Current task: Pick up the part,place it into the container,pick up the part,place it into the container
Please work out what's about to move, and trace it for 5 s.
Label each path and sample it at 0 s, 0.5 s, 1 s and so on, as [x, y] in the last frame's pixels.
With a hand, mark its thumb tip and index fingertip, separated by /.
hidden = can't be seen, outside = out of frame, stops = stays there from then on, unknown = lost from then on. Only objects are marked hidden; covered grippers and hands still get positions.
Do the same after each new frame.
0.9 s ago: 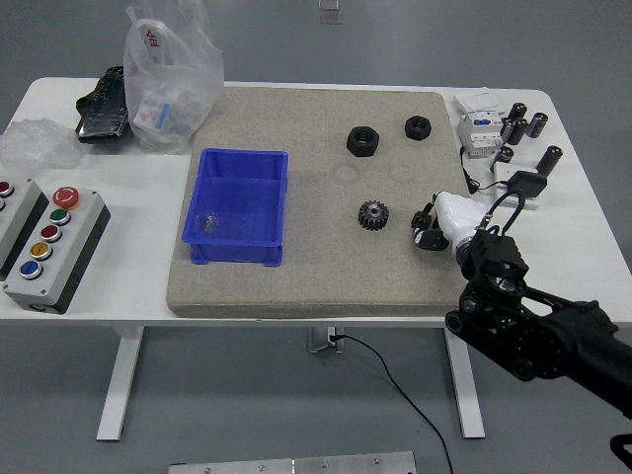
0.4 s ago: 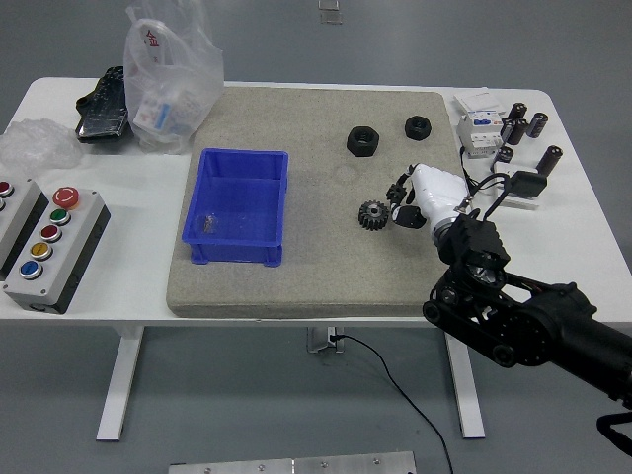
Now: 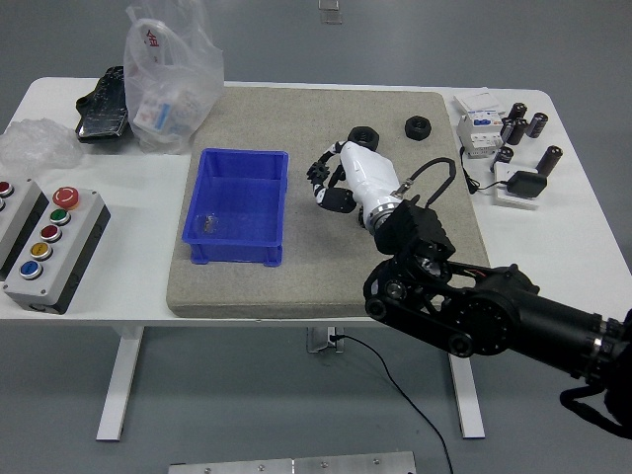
small black gear: [318, 173] [261, 199] hidden hidden [270, 232] [270, 232] [270, 232] hidden hidden [257, 232] [257, 232]
large black gear: [373, 215] [373, 215] [373, 215] [373, 215] [373, 215] [373, 211] [337, 192] [258, 185] [251, 214] [224, 221] [216, 221]
white and black robot hand: [316, 183]/[320, 164] [262, 209]/[261, 188] [254, 212]/[258, 175] [314, 222]/[327, 180] [350, 232]/[372, 189] [356, 229]/[377, 194] [330, 207]/[341, 175] [255, 207]/[259, 166] [251, 225]/[250, 177] [282, 190]/[283, 152] [402, 154]/[409, 133]

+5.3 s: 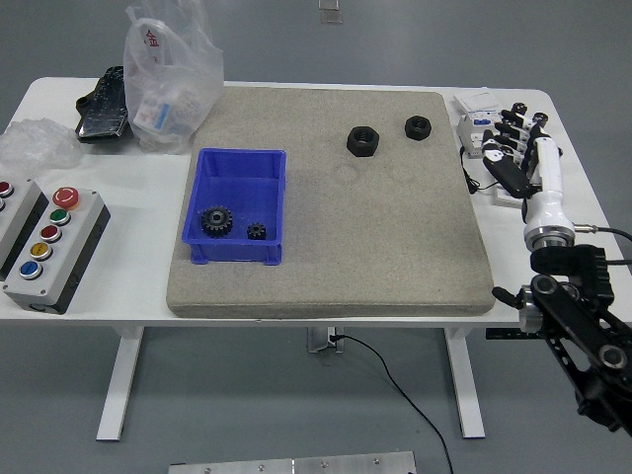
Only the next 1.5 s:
white and black robot hand: [487, 134]/[497, 124] [578, 178]/[589, 163] [598, 166]/[609, 152] [608, 152]/[619, 137]

